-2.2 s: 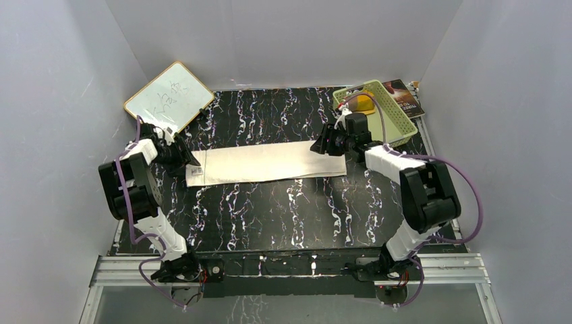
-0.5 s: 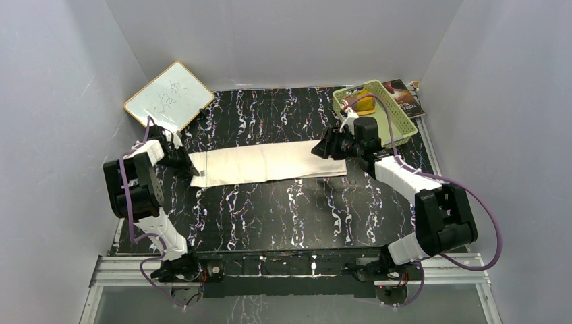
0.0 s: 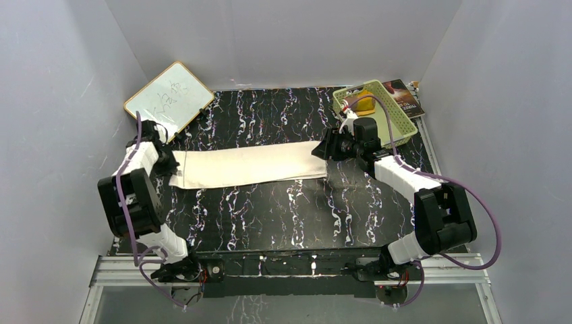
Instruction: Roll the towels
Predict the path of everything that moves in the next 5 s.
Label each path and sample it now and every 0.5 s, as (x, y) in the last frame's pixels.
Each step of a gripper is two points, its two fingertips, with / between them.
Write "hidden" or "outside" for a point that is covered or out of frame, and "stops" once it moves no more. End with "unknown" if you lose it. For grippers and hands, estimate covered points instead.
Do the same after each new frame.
white towel: (248, 165) (229, 166) (246, 165) (251, 165) (254, 164) (255, 164) (257, 164) (260, 164) (262, 163) (265, 163) (268, 162)
robot's left gripper: (173, 174)/(174, 174) (155, 168)/(156, 168) (207, 147)/(208, 147) (238, 153)/(239, 153) (251, 149)/(252, 149) (258, 150)/(259, 149) (267, 150)/(268, 150) (273, 152)/(274, 151) (279, 147)/(280, 147) (280, 146)/(281, 145) (283, 144)/(284, 144)
robot's right gripper: (313, 152)/(322, 152) (313, 155)/(323, 156) (310, 156)/(321, 156) (310, 157)/(321, 157) (310, 159)/(322, 159) (310, 160)/(322, 160) stops

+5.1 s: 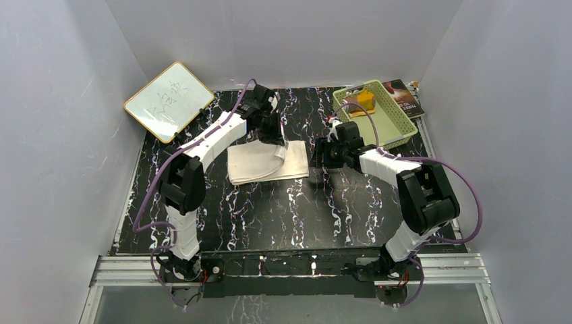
robot's left gripper: (283, 144)/(284, 144) (286, 153)/(288, 153) (292, 156)/(294, 156) (287, 145)/(297, 143) (262, 151)/(268, 149) (262, 154)/(267, 152) (260, 153)/(265, 152) (255, 158)/(261, 156) stops
robot's right gripper: (310, 165)/(322, 164) (310, 165)/(322, 165) (310, 166)/(323, 165) (309, 156)/(324, 156) (304, 156)/(316, 155) (302, 161)/(312, 160) (302, 161)/(305, 160) (283, 156)/(286, 155) (283, 157)/(285, 157) (296, 161)/(299, 161) (297, 159)/(299, 159)

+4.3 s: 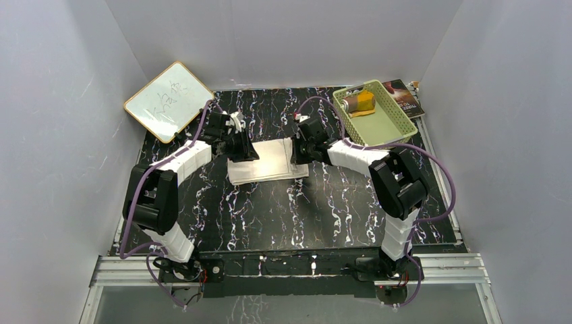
robot's left gripper: (253, 159)/(258, 157) (254, 161)/(259, 160) (254, 161)/(258, 159) (248, 159)/(252, 158) (248, 160)/(253, 158) (248, 162)/(253, 160) (246, 163)/(251, 161) (233, 154)/(237, 152) (232, 157)/(237, 155) (236, 157)/(240, 155) (253, 162)/(254, 162)
robot's right gripper: (292, 161)/(294, 161) (298, 160)/(300, 160) (291, 154)/(293, 154) (282, 153)/(284, 153) (296, 159)/(298, 159) (302, 158)/(304, 159) (299, 158)/(301, 158) (278, 146)/(280, 147) (306, 166)/(308, 167) (311, 167)/(320, 170) (303, 141)/(304, 141)

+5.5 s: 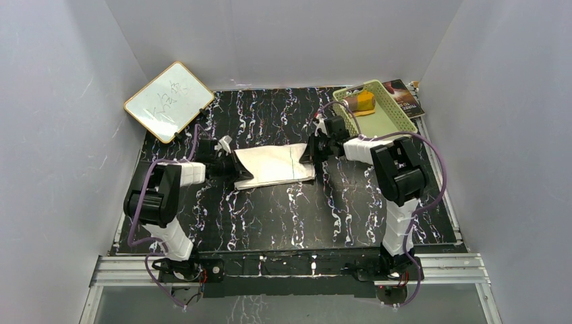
white towel: (274, 166) (279, 169) (285, 171) (286, 171) (287, 171) (289, 169) (288, 168) (287, 168) (287, 168) (286, 169) (284, 173)
robot's left gripper: (252, 177)/(253, 176) (282, 194)/(282, 193) (292, 155)/(292, 155) (267, 177)/(268, 177) (266, 184)/(267, 184) (279, 191)/(280, 191) (265, 171)/(270, 171) (249, 168)/(255, 167) (257, 173)/(261, 172) (258, 174)/(261, 173) (251, 172)/(254, 171)
robot's right gripper: (300, 161)/(302, 161) (293, 141)/(294, 141) (290, 127)/(293, 125) (300, 136)/(302, 135) (294, 145)/(296, 145) (282, 139)/(283, 139) (275, 121)/(296, 110) (290, 200)/(297, 172) (293, 209)/(292, 187) (290, 199)/(290, 189) (279, 195)/(279, 193)

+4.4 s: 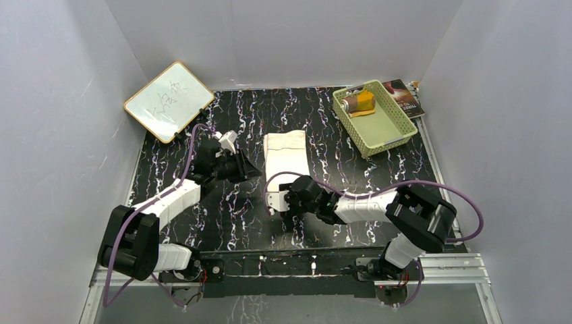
robot's left gripper: (258, 174)/(261, 173) (252, 174)/(256, 172) (251, 174)/(255, 173) (254, 175)/(255, 175) (260, 181)/(261, 181) (269, 192)/(270, 192) stops
robot's right gripper: (290, 201)/(289, 187) (283, 197)/(283, 195) (277, 206)/(277, 204) (275, 207)/(276, 207) (276, 200)/(276, 199) (276, 198)/(276, 198) (275, 197)/(276, 197) (282, 172)/(295, 164) (281, 162)/(282, 161) (273, 183)/(274, 182) (281, 196)/(282, 195)

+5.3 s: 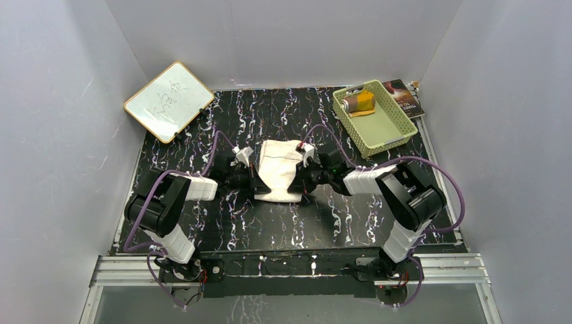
white towel: (280, 171) (280, 171) (280, 171) (280, 171) (280, 171) (280, 171) (281, 172) (280, 183) (277, 182) stops
robot's left gripper: (270, 191)/(270, 190) (270, 191)/(270, 190) (270, 191)/(270, 190) (270, 191)/(270, 191) (270, 191)/(271, 191) (270, 191)/(271, 191) (268, 189)/(269, 189) (250, 164)/(253, 163) (252, 170)/(254, 169) (256, 175)/(258, 175) (264, 185)/(265, 185)
robot's right gripper: (287, 190)/(288, 189) (287, 190)/(288, 190) (278, 184)/(284, 176) (274, 208)/(278, 196) (275, 203)/(279, 189) (275, 199)/(278, 187) (275, 197)/(276, 194) (275, 209)/(276, 206) (265, 201)/(266, 200) (270, 196)/(271, 196) (270, 194)/(272, 195)

